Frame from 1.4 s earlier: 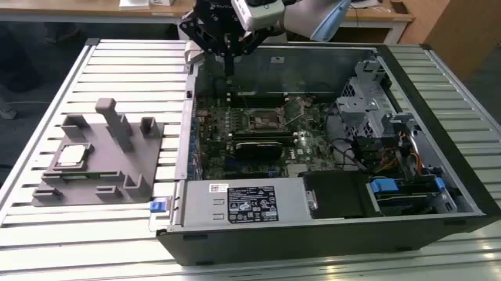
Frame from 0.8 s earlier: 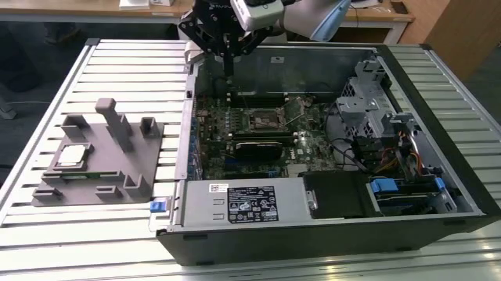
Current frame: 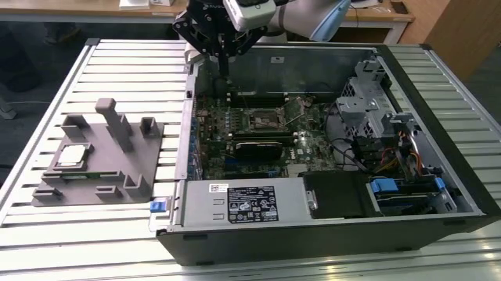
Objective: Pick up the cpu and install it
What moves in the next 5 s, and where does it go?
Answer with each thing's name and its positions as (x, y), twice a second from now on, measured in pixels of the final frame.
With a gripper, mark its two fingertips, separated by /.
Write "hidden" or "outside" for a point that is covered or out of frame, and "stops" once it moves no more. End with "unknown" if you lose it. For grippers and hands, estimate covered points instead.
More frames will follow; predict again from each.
gripper: (226, 80)/(225, 80) (223, 80)/(223, 80) (222, 80)/(222, 80) (221, 81)/(220, 81) (219, 81)/(219, 81) (218, 81)/(218, 81) (217, 81)/(217, 81) (216, 81)/(215, 81) stops

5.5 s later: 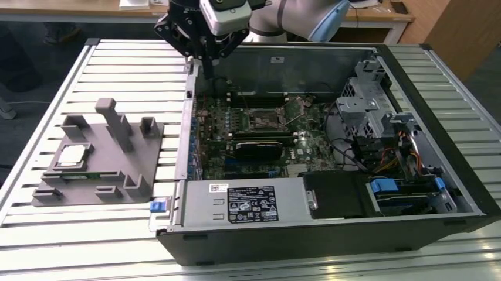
gripper: (211, 82)/(211, 82) (210, 83)/(210, 83) (209, 83)/(209, 83) (208, 83)/(207, 83) (206, 83)/(206, 83) (202, 83)/(202, 83) (199, 84)/(199, 84) (196, 84)/(196, 84) (193, 84)/(193, 84) (191, 85)/(190, 85) (188, 85)/(188, 85)

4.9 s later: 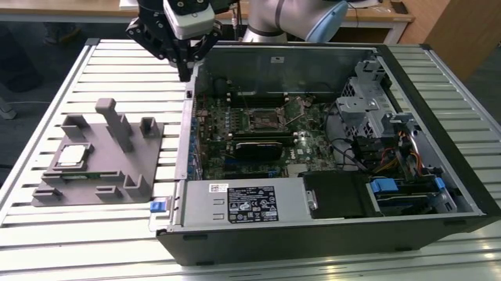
gripper: (189, 85)/(189, 85) (187, 85)/(186, 85) (185, 85)/(185, 85) (184, 86)/(183, 86) (182, 86)/(181, 86) (180, 86)/(179, 86) (178, 86)/(178, 86) (176, 87)/(175, 87) (174, 87)/(173, 87) (171, 87)/(171, 87) (169, 87)/(169, 87)

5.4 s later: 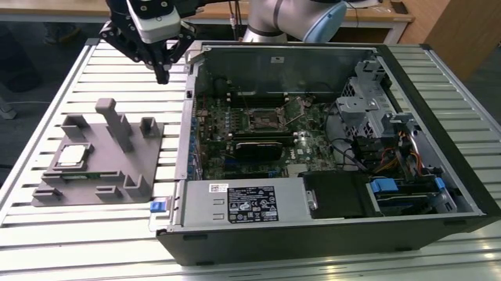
gripper: (168, 87)/(167, 87) (166, 88)/(165, 88) (163, 88)/(163, 88) (161, 88)/(161, 88) (159, 88)/(159, 88) (157, 88)/(157, 88) (155, 89)/(155, 89) (153, 89)/(152, 89) (151, 89)/(150, 89) (148, 89)/(148, 89) (146, 89)/(146, 89)

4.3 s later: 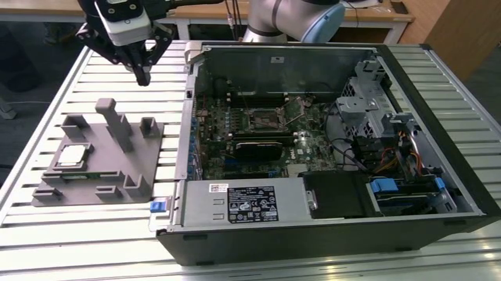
gripper: (149, 89)/(149, 89) (147, 89)/(147, 89) (145, 90)/(144, 90) (142, 90)/(141, 90) (138, 90)/(138, 90) (135, 90)/(135, 90) (132, 91)/(132, 91) (130, 91)/(129, 91) (127, 91)/(127, 91) (125, 92)/(124, 92) (122, 92)/(122, 92)

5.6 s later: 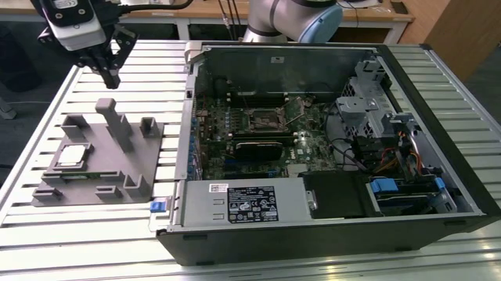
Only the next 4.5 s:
gripper: (119, 92)/(119, 92) (117, 93)/(116, 93) (114, 93)/(114, 93) (111, 93)/(111, 93) (109, 93)/(108, 93) (106, 94)/(106, 94) (103, 94)/(103, 94) (101, 94)/(101, 94) (98, 94)/(98, 94) (95, 95)/(94, 95)

